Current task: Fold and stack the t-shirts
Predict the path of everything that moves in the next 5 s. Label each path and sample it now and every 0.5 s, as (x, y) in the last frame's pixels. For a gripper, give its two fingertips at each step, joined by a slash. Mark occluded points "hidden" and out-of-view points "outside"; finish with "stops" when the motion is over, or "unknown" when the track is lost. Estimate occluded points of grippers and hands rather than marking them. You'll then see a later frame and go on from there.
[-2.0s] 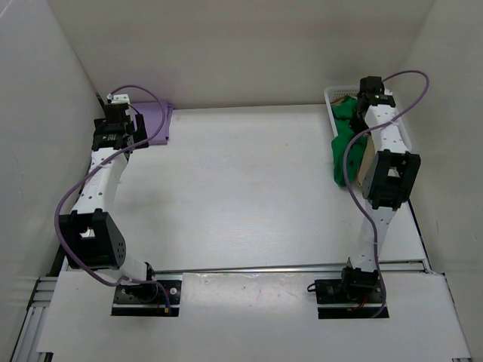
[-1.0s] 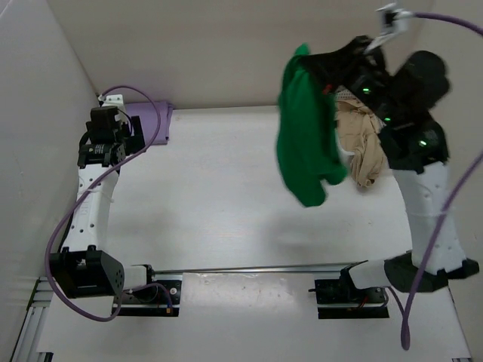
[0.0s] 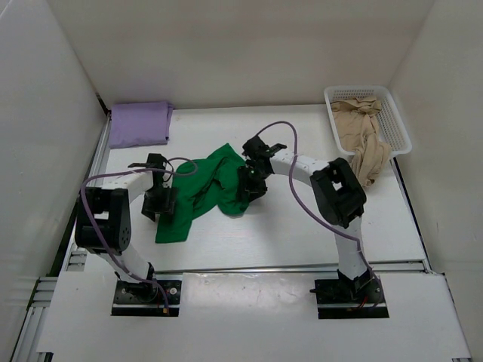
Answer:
green t-shirt: (204, 189) (217, 175) (234, 156) (234, 175) (234, 194) (234, 199) (234, 199) (234, 195) (240, 162) (257, 112) (244, 169)
robot's left gripper: (156, 220)/(170, 220) (146, 172)/(146, 172) (137, 143)/(137, 143) (129, 103)/(131, 103) (143, 146)/(167, 148) (136, 237)/(160, 240) (156, 240)/(160, 240) (159, 240)/(159, 240) (162, 126)/(162, 126) (148, 89)/(148, 89) (159, 195)/(159, 195)
robot's right gripper: (241, 200)/(248, 200) (299, 165)/(299, 165) (331, 149)/(331, 149) (331, 139)/(331, 139) (308, 158)/(328, 166) (299, 234)/(322, 243) (302, 246)/(326, 256) (311, 246)/(311, 246) (316, 117)/(316, 117) (335, 106)/(335, 106) (315, 208)/(315, 208)

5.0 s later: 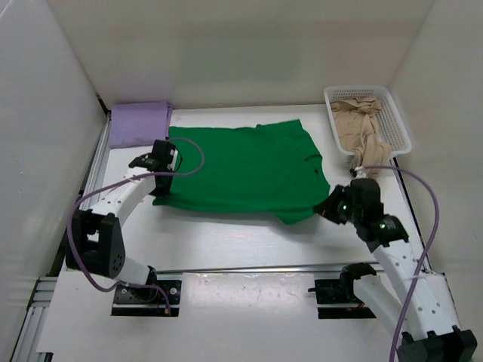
green t-shirt: (244, 169) (244, 173) (245, 175) (245, 172) (245, 169) (245, 169) (245, 169) (243, 182) (240, 196) (238, 208) (238, 208)
robot's left gripper: (159, 195)/(159, 195) (153, 212)/(155, 213) (162, 186)/(162, 186) (160, 180)/(161, 180) (135, 156)/(150, 155) (148, 197)/(165, 195) (160, 194)/(160, 194) (142, 220)/(142, 220) (131, 185)/(148, 188) (276, 214)/(283, 225) (281, 220)/(281, 220)
robot's right gripper: (315, 208)/(315, 208) (313, 223)/(313, 223) (313, 183)/(313, 183) (314, 176)/(314, 176) (310, 153)/(319, 157) (313, 187)/(334, 196) (322, 206)/(322, 206) (323, 239)/(323, 239) (322, 250)/(322, 250) stops

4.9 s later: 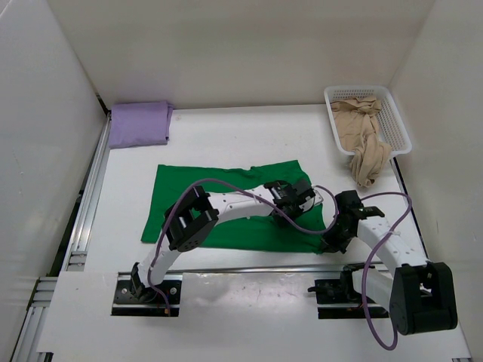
green t-shirt: (238, 208) (238, 208) (238, 208) (238, 208) (238, 208) (238, 209) (236, 219) stops
robot's left gripper: (281, 220)/(283, 223) (270, 201)/(275, 206) (182, 133)/(204, 138) (150, 166)/(169, 164) (153, 167)/(168, 165) (165, 171)/(165, 171) (158, 208)/(158, 208) stops
robot's right gripper: (321, 250)/(321, 250) (321, 250)/(321, 250) (314, 193)/(330, 202) (292, 156)/(305, 162) (291, 167)/(298, 171) (294, 166)/(294, 166) (293, 222)/(301, 224) (289, 195)/(296, 197) (284, 202)/(293, 205) (285, 204)/(290, 206) (288, 201)/(288, 201)

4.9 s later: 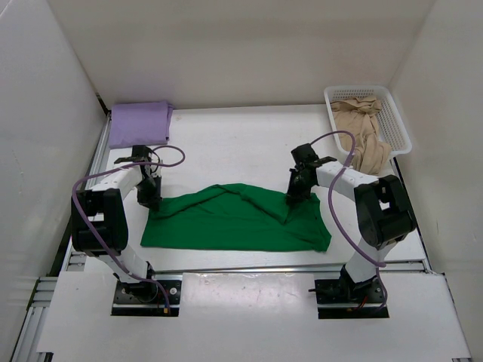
green t-shirt: (236, 220) (238, 216) (239, 201) (239, 204) (238, 208) stops
robot's left gripper: (158, 209)/(158, 209) (157, 182)/(157, 182) (159, 166)/(159, 166) (154, 180)/(154, 180) (152, 188)/(153, 188) (148, 198)/(159, 196) (175, 184)/(184, 185) (276, 171)/(284, 176) (273, 184)/(279, 188) (273, 178)/(279, 182) (267, 185)/(274, 189)
robot's right gripper: (288, 201)/(288, 202) (292, 163)/(292, 163) (297, 144)/(297, 144) (308, 178)/(308, 178) (310, 190)/(310, 190) (310, 194)/(310, 194) (308, 196)/(308, 196) (305, 210)/(305, 210) stops

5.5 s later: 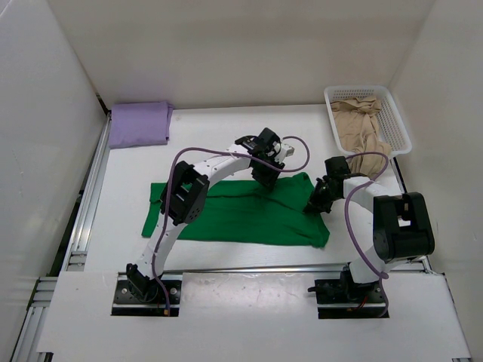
green t-shirt: (238, 211) (238, 212) (238, 212) (238, 214) (238, 215) (237, 218) (237, 218) (235, 212) (228, 192) (229, 188) (228, 187)
robot's left gripper: (268, 187)/(273, 190) (271, 187)/(271, 187) (263, 197)/(263, 197) (256, 212)/(258, 213) (250, 218)/(255, 221) (234, 199)/(244, 204) (169, 181)/(183, 181) (156, 189)/(170, 188) (142, 203)/(159, 200) (143, 200)/(165, 196) (137, 190)/(159, 185)
robot's right gripper: (305, 210)/(305, 210) (307, 210)/(307, 210) (310, 214)/(310, 214) (310, 212)/(312, 214) (278, 198)/(278, 198) (268, 218)/(268, 218) (274, 223)/(274, 224) (298, 198)/(301, 199) (274, 145)/(277, 146) (283, 121)/(293, 127) (298, 181)/(307, 191)

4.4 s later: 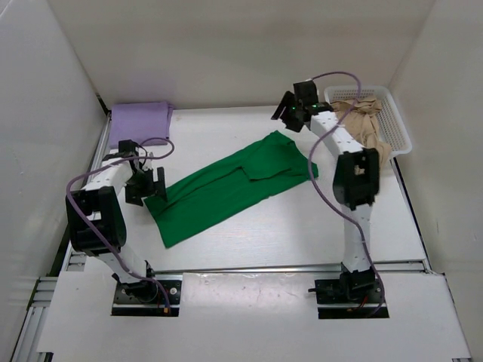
green t-shirt: (229, 188) (229, 188) (224, 185) (230, 171) (232, 167) (232, 167) (236, 170) (241, 175) (244, 179) stops
robot's left gripper: (144, 204)/(166, 200) (140, 190)/(162, 185) (129, 195)/(150, 188) (165, 202)/(185, 201) (149, 180)/(173, 181) (173, 216)/(191, 216) (171, 215)/(188, 214) (194, 213)/(212, 222) (196, 236)/(210, 242) (202, 234)/(209, 237) (210, 236)/(210, 236)
robot's right gripper: (273, 118)/(286, 126) (298, 186)/(307, 194) (291, 159)/(291, 159) (280, 118)/(288, 131) (264, 192)/(284, 197) (248, 230)/(262, 236) (231, 231)/(233, 232) (261, 246)/(266, 249) (267, 244)/(277, 248) (261, 246)/(271, 249) (264, 248)/(264, 248)

